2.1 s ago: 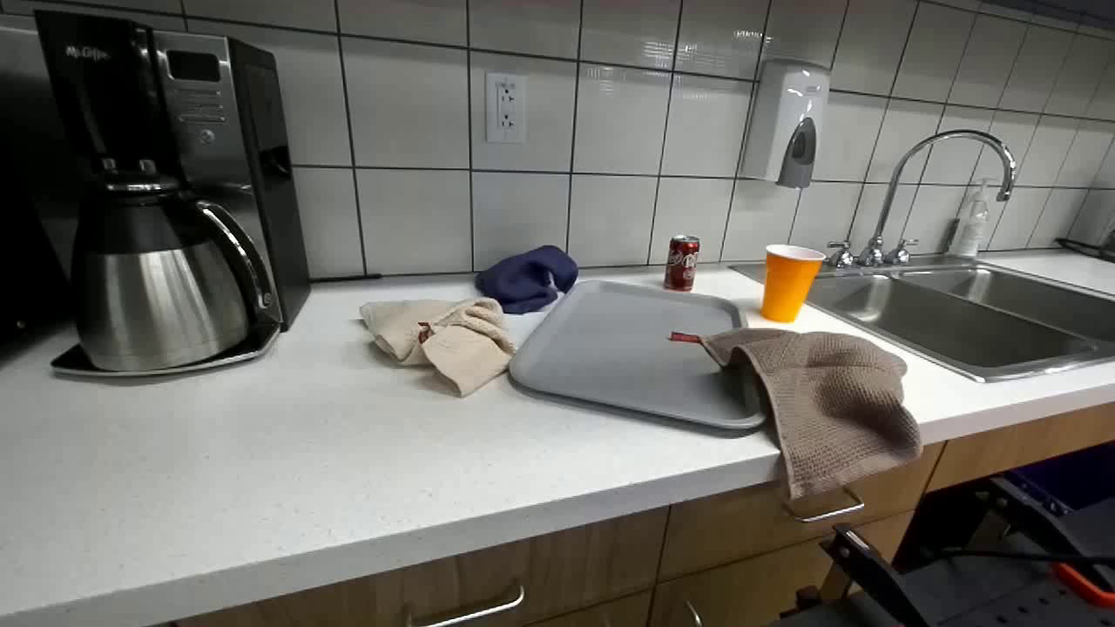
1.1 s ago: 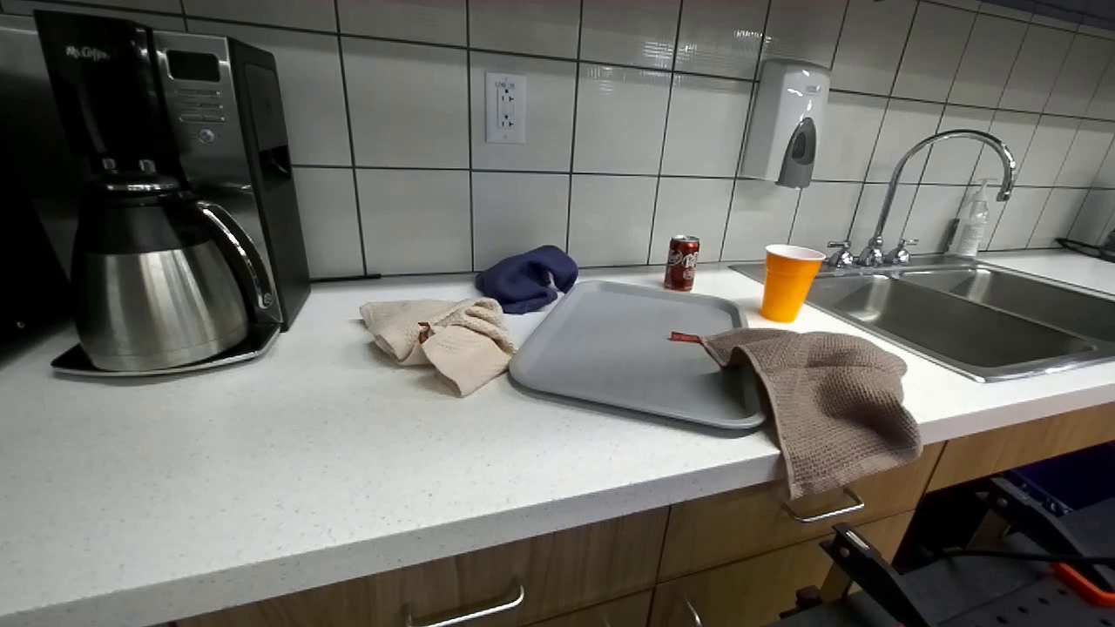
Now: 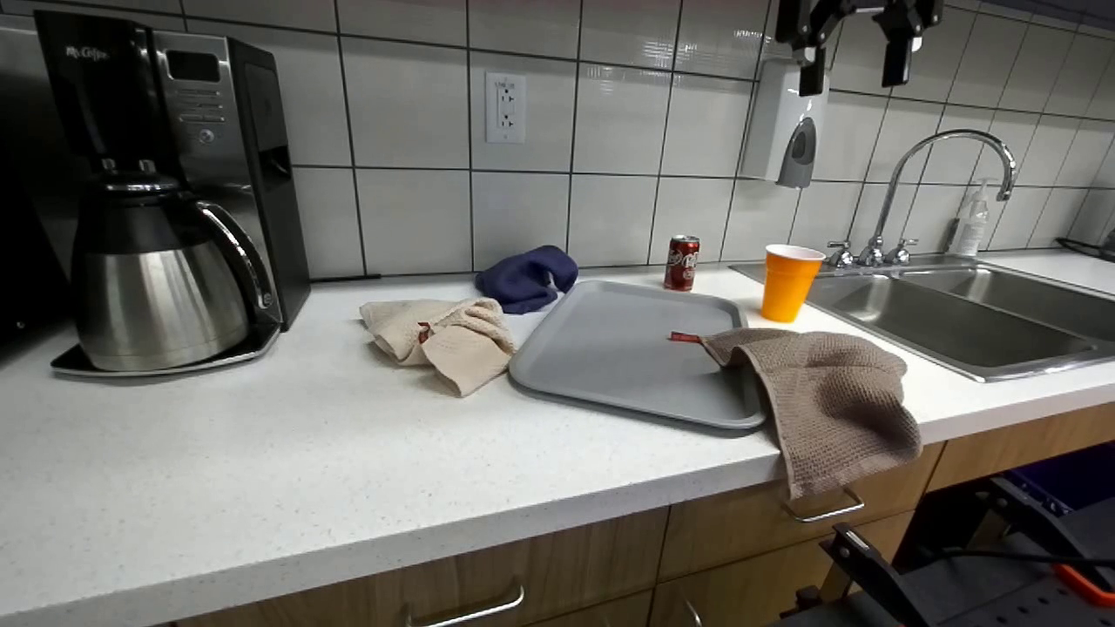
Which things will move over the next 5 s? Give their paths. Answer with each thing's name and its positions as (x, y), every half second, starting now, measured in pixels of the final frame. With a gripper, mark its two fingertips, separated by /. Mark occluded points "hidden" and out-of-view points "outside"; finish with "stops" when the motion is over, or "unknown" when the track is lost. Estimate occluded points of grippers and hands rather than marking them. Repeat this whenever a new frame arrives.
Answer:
gripper: (889, 86)/(816, 95) (885, 137)/(801, 146) (893, 193)/(802, 197) (911, 234)/(817, 231) (907, 280)/(817, 269) (910, 315)/(823, 301) (902, 331)/(817, 317) (900, 331)/(816, 316) (900, 330)/(816, 316) (895, 328)/(812, 314) (882, 345)/(800, 331)

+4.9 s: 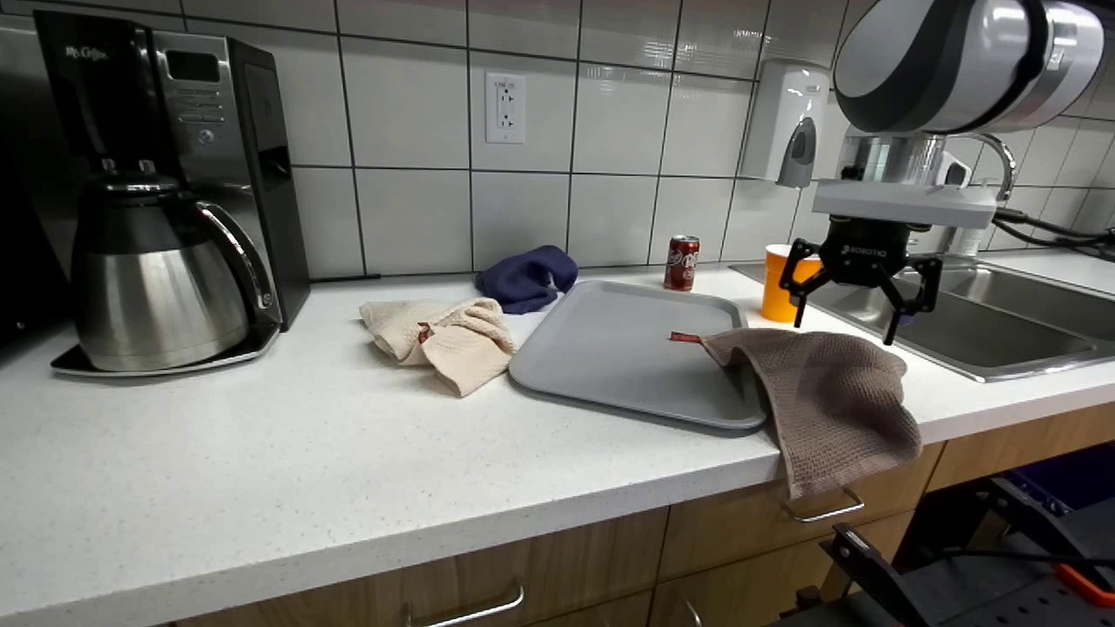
brown towel: (829, 394) (829, 400) (831, 404) (834, 407) (837, 409) (839, 404) (837, 382) (824, 344) (795, 315) (773, 295) (747, 298)
gripper: (883, 341)/(801, 327) (888, 371)/(805, 358) (892, 385)/(809, 372) (869, 392)/(815, 383) (846, 390)/(839, 389) (844, 385)/(840, 384) (840, 344)/(835, 343) (824, 299)/(819, 298) (801, 266)/(796, 265) (779, 246)/(774, 245) (757, 249)/(753, 249)

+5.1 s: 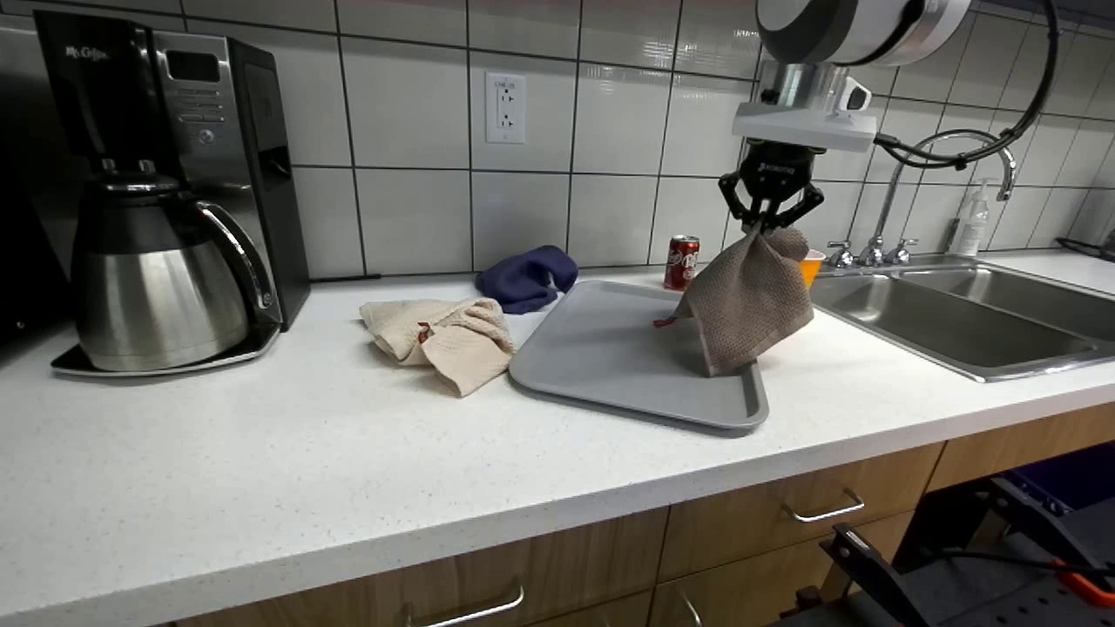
brown towel: (744, 300) (719, 308) (700, 311) (690, 315) stops
gripper: (753, 251)/(749, 250) (723, 264)/(720, 263) (705, 277)/(701, 276) (693, 285)/(690, 284) (692, 295)/(681, 294) (709, 287)/(665, 284) (730, 274)/(669, 272) (733, 275)/(671, 273) (733, 275)/(672, 273) (729, 277)/(667, 276) (698, 266)/(639, 264)

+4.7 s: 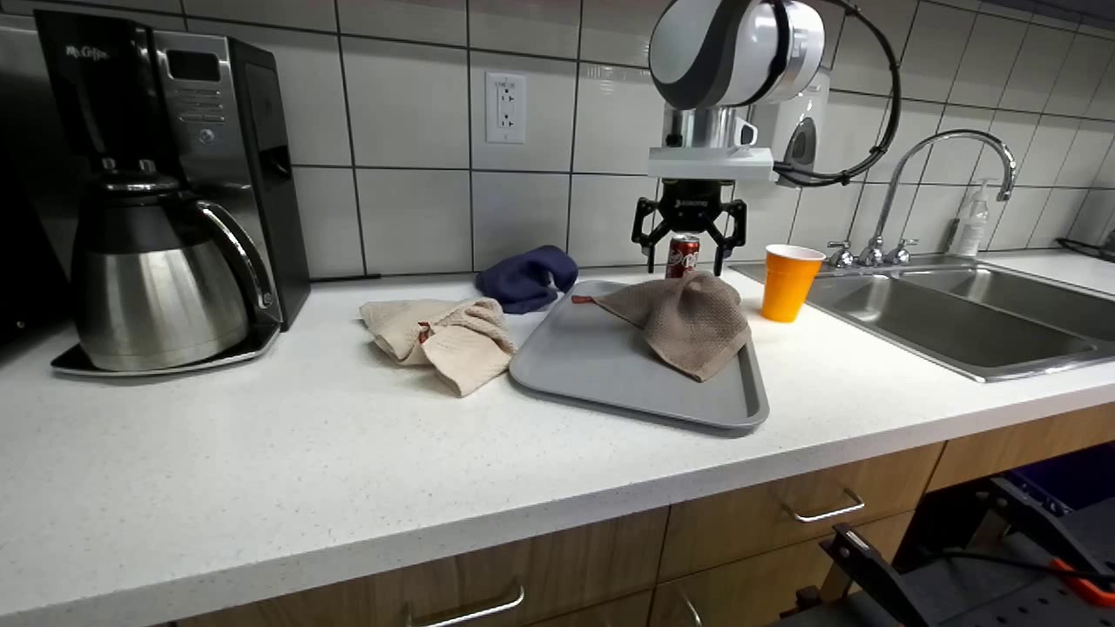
gripper: (714, 274)/(654, 272) (684, 261)/(627, 259) (651, 258)/(596, 255) (625, 266)/(572, 260) (605, 271)/(554, 263) (584, 269)/(534, 260) (559, 264)/(510, 254) (540, 274)/(492, 263) (534, 282)/(486, 274) stops

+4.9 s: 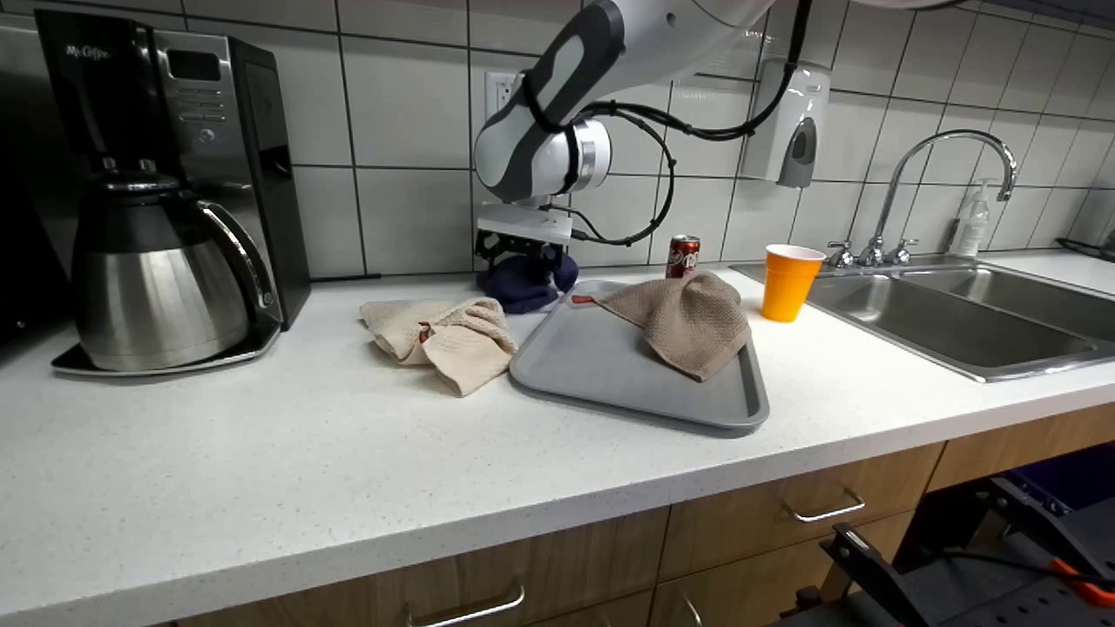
navy blue towel: (526, 280) (527, 280) (529, 280) (531, 277) (531, 272) (543, 266) (560, 261) (575, 256) (589, 252) (602, 258) (611, 270)
gripper: (539, 283)/(492, 277) (527, 286)/(506, 283) (520, 285)/(516, 284) (527, 278)/(522, 277) (522, 264)/(517, 264) (534, 259)/(529, 259) (555, 246)/(550, 246) (568, 238)/(563, 237) (580, 237)/(575, 237) (595, 242)/(590, 242) (603, 255)/(598, 254)

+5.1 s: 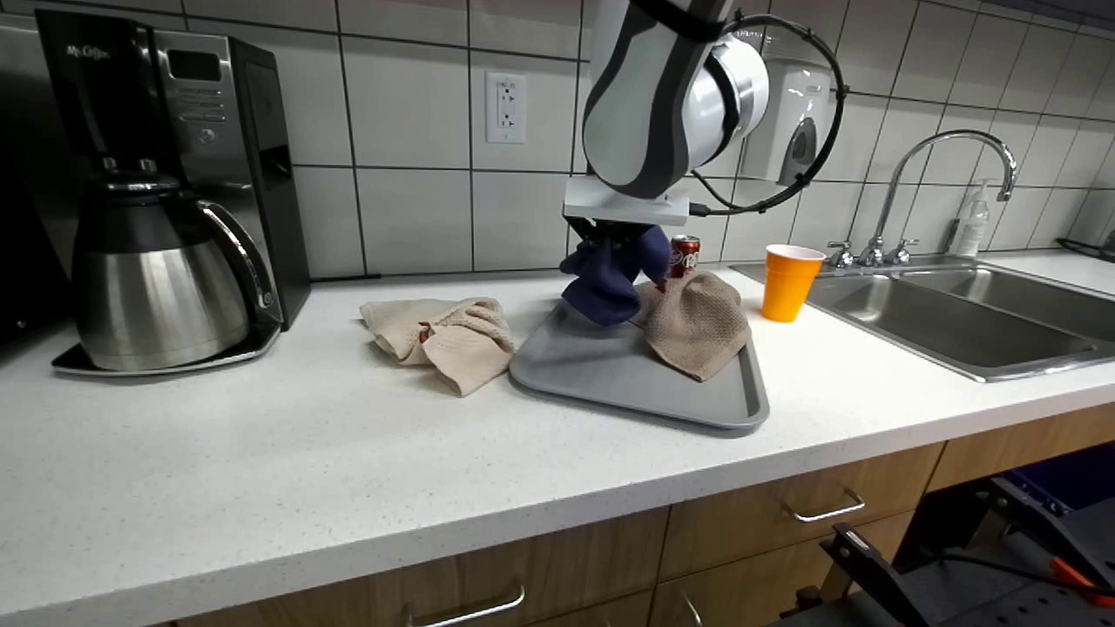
navy blue towel: (613, 273) (622, 293) (627, 300) stops
gripper: (606, 255)/(600, 255) (616, 277)/(611, 277) (621, 292)/(615, 292) (643, 291)/(611, 294) (655, 266)/(599, 274) (641, 251)/(584, 259) (610, 256)/(553, 266) (584, 262)/(530, 274) (570, 267)/(525, 281) (563, 270)/(533, 288) (542, 271)/(520, 291)

